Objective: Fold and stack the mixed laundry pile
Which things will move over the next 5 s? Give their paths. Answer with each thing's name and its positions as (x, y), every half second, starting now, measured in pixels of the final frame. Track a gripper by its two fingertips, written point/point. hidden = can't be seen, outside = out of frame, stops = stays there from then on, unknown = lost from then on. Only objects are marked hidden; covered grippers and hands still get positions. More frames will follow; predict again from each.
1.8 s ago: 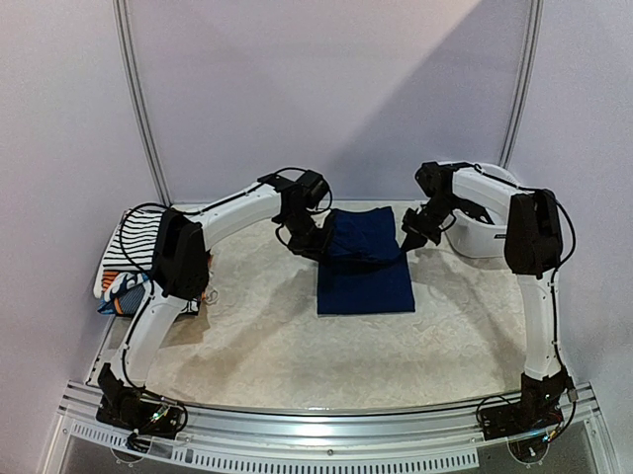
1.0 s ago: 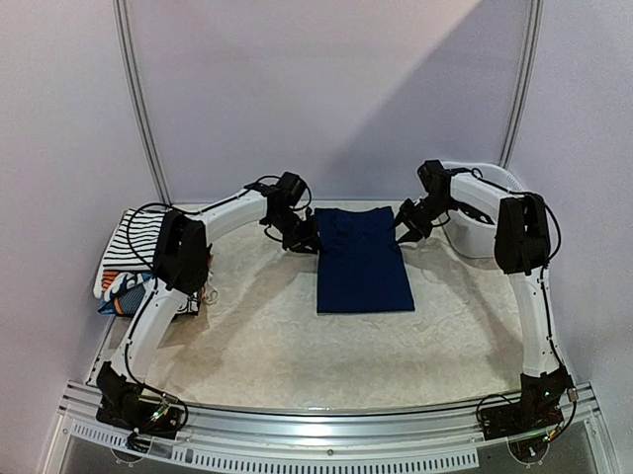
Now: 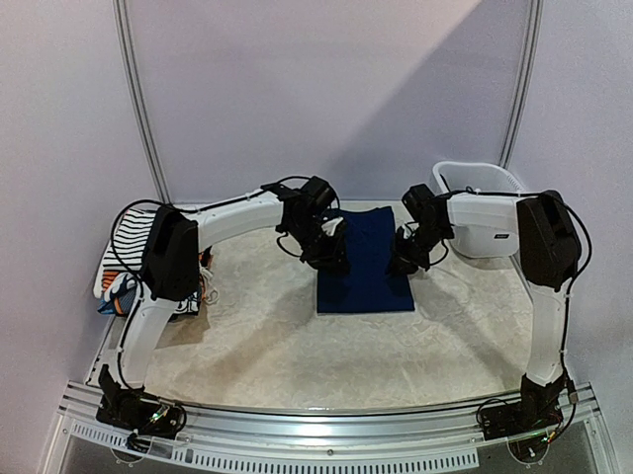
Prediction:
navy Mickey Mouse T-shirt: (362, 263) (361, 265) (360, 274) (360, 280) (360, 285) (360, 286) stops
robot's left gripper: (340, 272)/(347, 271) (337, 304)/(342, 304) (330, 322)/(335, 323) (314, 335)/(320, 339) (258, 251)/(296, 273) (282, 295)/(298, 325) (308, 327)/(308, 354) (312, 326)/(310, 345) (312, 332)/(312, 333) stops
robot's right gripper: (387, 273)/(391, 275) (393, 293)/(394, 294) (394, 305)/(396, 306) (402, 319)/(407, 320) (410, 314)/(429, 322) (413, 336)/(432, 348) (413, 336)/(431, 350) (415, 335)/(432, 349) (415, 332)/(430, 346) (406, 329)/(414, 337) (409, 336)/(410, 336)

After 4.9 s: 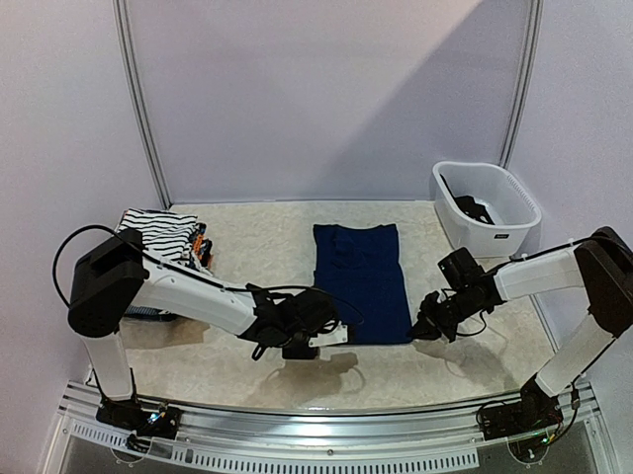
navy Mickey Mouse T-shirt: (359, 288) (362, 296) (365, 304) (368, 312) (367, 303) (365, 293) (362, 290) (360, 291) (357, 291) stops
robot's left gripper: (311, 335)/(311, 336) (317, 345)/(317, 346) (325, 353)/(326, 354) (327, 353)/(327, 354) (322, 318)/(322, 319) (323, 289)/(324, 290) (321, 280)/(322, 280) (313, 280)/(314, 281) (308, 281)/(309, 282) (302, 284)/(303, 284) (298, 287)/(299, 287)
robot's right gripper: (409, 336)/(409, 336) (420, 346)/(420, 347) (437, 343)/(437, 343) (444, 313)/(444, 314) (433, 278)/(433, 278) (421, 242)/(421, 242) (410, 235)/(411, 235) (398, 241)/(398, 241) (387, 241)/(387, 241) (379, 244)/(379, 244) (373, 245)/(373, 246)

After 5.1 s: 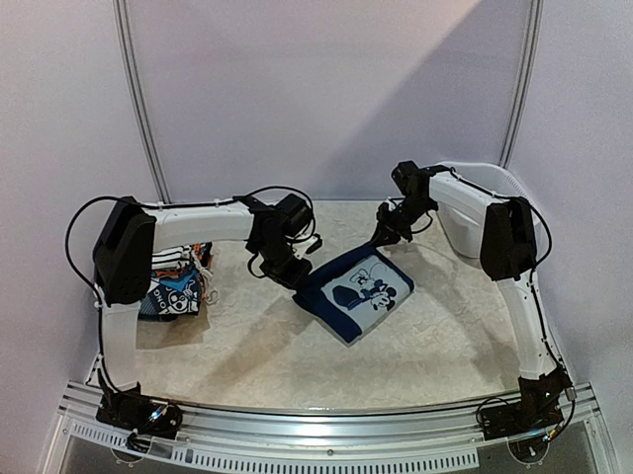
navy Mickey Mouse T-shirt: (354, 291) (343, 293) (342, 293) (342, 293) (340, 303) (337, 311) (334, 316) (332, 318) (334, 318) (341, 315) (340, 319)
robot's left gripper: (298, 288)/(299, 288) (285, 299)/(288, 300) (261, 271)/(280, 278) (310, 273)/(325, 277) (309, 297)/(321, 301) (304, 301)/(317, 306) (312, 282)/(324, 289) (296, 296)/(310, 303) (301, 318)/(313, 324) (296, 321)/(307, 329) (288, 276)/(301, 288)
robot's right gripper: (371, 244)/(373, 245) (360, 223)/(371, 231) (374, 236)/(385, 242) (366, 265)/(374, 268) (373, 287)/(380, 289) (368, 310)/(376, 311) (359, 338)/(368, 338) (363, 270)/(372, 272) (382, 301)/(388, 303) (389, 305)/(395, 307) (376, 350)/(383, 351)

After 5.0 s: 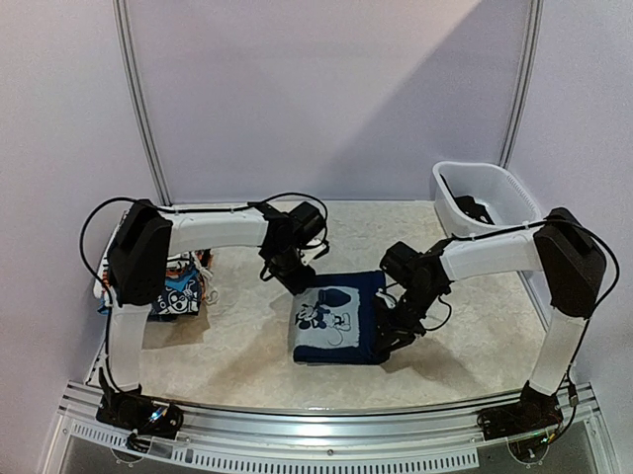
navy Mickey Mouse T-shirt: (340, 319) (342, 320) (342, 320) (342, 320) (343, 320) (344, 320) (343, 319) (330, 317) (315, 313) (286, 298) (255, 282)
robot's left gripper: (289, 279)/(301, 291) (259, 257)/(294, 271) (280, 279)/(308, 280) (290, 291)/(311, 289) (299, 294)/(315, 291) (309, 293)/(321, 290) (318, 293)/(319, 293) (311, 281)/(312, 281) (291, 278)/(292, 278) (267, 266)/(268, 267) (236, 245)/(238, 246)
robot's right gripper: (375, 349)/(382, 350) (375, 303)/(390, 305) (379, 279)/(399, 285) (381, 283)/(398, 288) (381, 287)/(391, 291) (384, 290)/(385, 291) (383, 290)/(383, 291) (378, 291)/(379, 291) (368, 284)/(381, 292) (376, 292)/(390, 299) (377, 292)/(391, 299)

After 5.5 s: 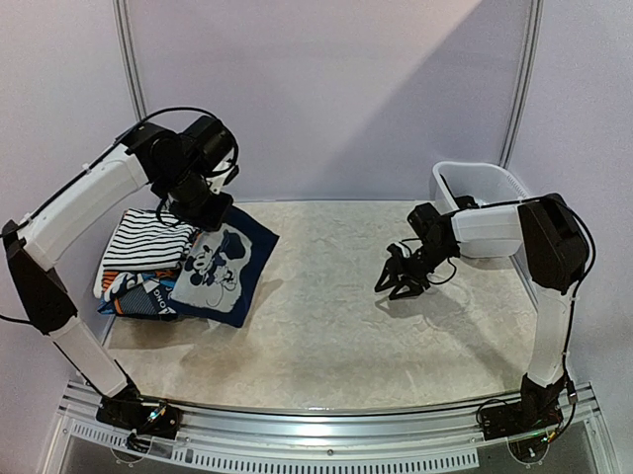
navy Mickey Mouse T-shirt: (225, 267) (212, 222) (198, 205) (193, 221) (184, 235) (172, 240) (163, 251) (160, 256) stops
robot's left gripper: (216, 226)/(217, 227) (198, 185)/(199, 185) (180, 169)/(182, 169) (169, 176)/(170, 176) (167, 194)/(168, 194) (150, 199)/(152, 200) (127, 213)/(129, 213) (122, 221)/(123, 222) (124, 213)/(125, 214) (123, 205)/(129, 210) (104, 189)/(135, 197)

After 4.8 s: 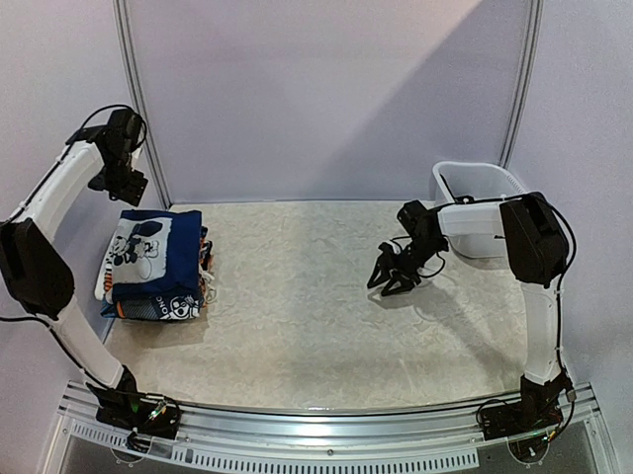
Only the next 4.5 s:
robot's left gripper: (105, 189)/(134, 200) (121, 229)/(154, 227) (128, 244)/(156, 242) (133, 235)/(159, 238) (125, 208)/(156, 205) (124, 194)/(157, 180) (138, 192)/(168, 173) (184, 176)/(217, 163) (227, 181)/(263, 170) (251, 190)/(288, 181)
robot's right gripper: (370, 287)/(383, 294) (368, 287)/(381, 294) (372, 292)/(386, 299) (375, 293)/(388, 299) (365, 255)/(379, 262) (366, 187)/(395, 198) (406, 159)/(439, 173) (456, 137)/(483, 160) (477, 155)/(499, 178) (476, 177)/(496, 198)

